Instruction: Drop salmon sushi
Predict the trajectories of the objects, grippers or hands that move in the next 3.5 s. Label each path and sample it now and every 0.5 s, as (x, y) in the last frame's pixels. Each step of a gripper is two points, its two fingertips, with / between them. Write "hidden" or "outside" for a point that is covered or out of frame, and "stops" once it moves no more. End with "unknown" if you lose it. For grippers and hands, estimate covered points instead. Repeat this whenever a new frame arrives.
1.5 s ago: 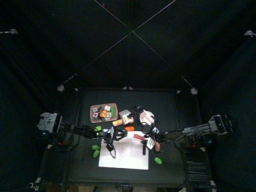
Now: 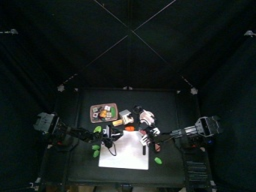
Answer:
salmon sushi: (143, 133) (144, 134) (144, 136) (134, 139) (129, 145) (127, 148) (126, 150) (125, 151)
robot's left gripper: (122, 132)/(122, 139) (120, 128)/(121, 135) (116, 123)/(118, 130) stops
robot's right gripper: (142, 138)/(147, 134) (141, 140)/(147, 138) (141, 141)/(147, 140) (131, 145)/(138, 143) (125, 152)/(132, 149) (126, 155)/(133, 154) (123, 157)/(129, 156) (122, 157)/(129, 154)

